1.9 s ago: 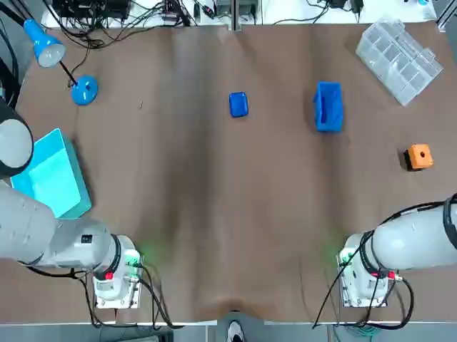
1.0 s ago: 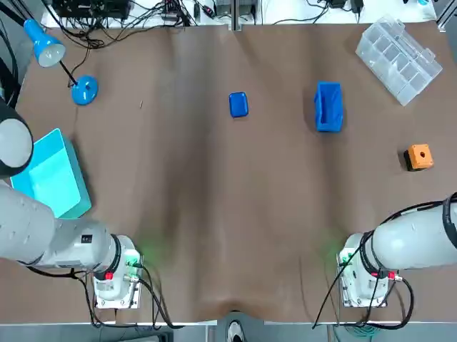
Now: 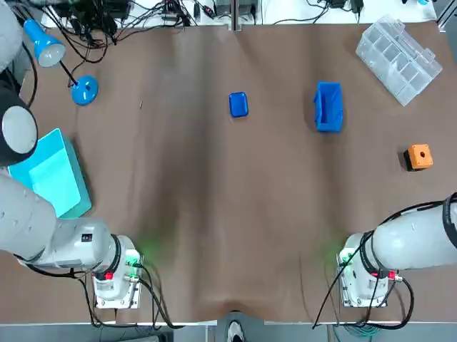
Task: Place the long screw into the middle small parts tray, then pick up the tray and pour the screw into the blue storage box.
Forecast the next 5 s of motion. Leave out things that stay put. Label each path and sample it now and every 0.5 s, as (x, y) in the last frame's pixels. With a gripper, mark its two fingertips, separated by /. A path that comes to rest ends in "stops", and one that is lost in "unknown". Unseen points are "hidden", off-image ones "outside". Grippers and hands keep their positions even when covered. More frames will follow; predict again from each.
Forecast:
long screw: (141, 105) (141, 105) (141, 105) (141, 105) (141, 105) (141, 105) (141, 105) (141, 105) (143, 97) (160, 78) (187, 73)
left gripper: (90, 43)/(115, 42) (112, 68)/(132, 67) (122, 84)/(140, 82) (129, 95)/(146, 94) (134, 101)/(148, 101) (136, 103)/(147, 102) (138, 103)/(145, 103) (139, 104)/(144, 103) (142, 96)/(145, 95) (158, 78)/(161, 77) (186, 72)/(189, 72)

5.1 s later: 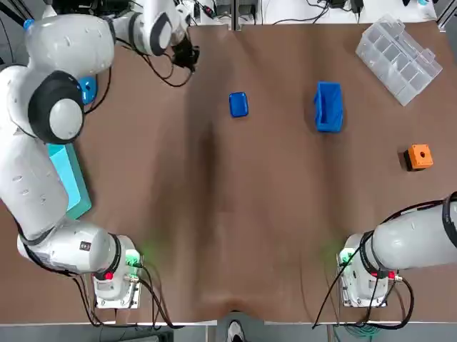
long screw: (193, 73) (218, 82) (233, 93) (240, 100) (241, 104) stops
left gripper: (192, 72)/(195, 71) (216, 82)/(219, 81) (232, 92)/(235, 91) (237, 99)/(241, 98) (230, 95)/(243, 92) (195, 69)/(214, 63) (150, 42)/(173, 36) (106, 36)/(132, 32) (84, 39)/(111, 37) (72, 30)/(99, 28) (66, 21)/(93, 20)
right gripper: outside outside outside outside (391, 11)/(414, 6) (351, 33)/(374, 30) (311, 50)/(329, 49) (275, 68)/(290, 70) (250, 88)/(263, 93) (241, 101)/(251, 107) (242, 102)/(251, 108)

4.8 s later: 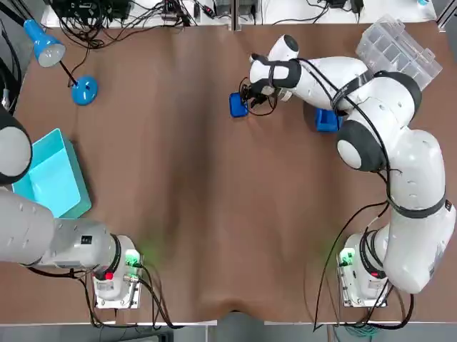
long screw: (241, 104) (241, 104) (241, 104) (241, 104) (240, 104) (239, 104) (238, 103) (242, 85) (262, 69) (296, 67) (322, 75)
small blue parts tray: (239, 105) (239, 105) (239, 105) (239, 105) (238, 105) (236, 105) (235, 103) (239, 85) (259, 69) (293, 68) (320, 76)
right gripper: (241, 102)/(251, 108) (242, 103)/(250, 109) (242, 104)/(249, 109) (242, 105)/(248, 110) (242, 106)/(246, 109) (241, 105)/(244, 108) (241, 103)/(244, 105) (246, 86)/(248, 88) (266, 70)/(269, 73) (302, 68)/(304, 70) (329, 76)/(332, 78)

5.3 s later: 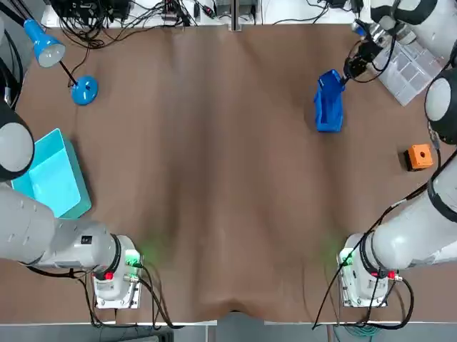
long screw: (333, 81) (348, 90) (348, 87) (348, 84) (347, 85) (347, 88) (342, 93) hidden hidden hidden hidden
small blue parts tray: (331, 83) (346, 91) (346, 88) (346, 84) (345, 85) (347, 84) (342, 87) (342, 88) (343, 90) (340, 85) (323, 80)
right gripper: (341, 82)/(343, 83) (355, 86)/(358, 88) (355, 81)/(357, 83) (354, 76)/(357, 78) (351, 76)/(354, 77) (350, 75)/(352, 76) (343, 77)/(345, 78) (342, 79)/(345, 80) (341, 81)/(344, 81) (339, 76)/(342, 77) (324, 73)/(327, 73)

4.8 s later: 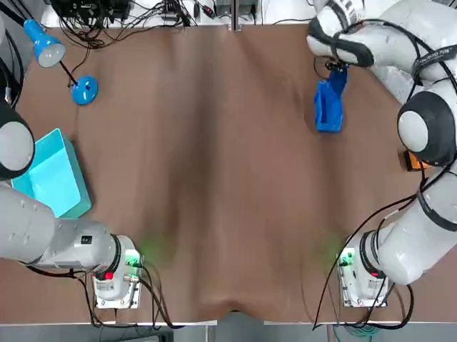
small blue parts tray: (338, 80) (300, 80) (262, 80) (233, 88) (229, 98) (230, 102) stops
right gripper: (338, 71)/(341, 72) (303, 75)/(306, 76) (268, 78)/(271, 80) (241, 88)/(244, 90) (236, 98)/(239, 100) (236, 102)/(240, 104) (253, 87)/(265, 86) (304, 54)/(323, 49) (357, 25)/(381, 17) (383, 12)/(410, 4) (397, 7)/(424, 1)

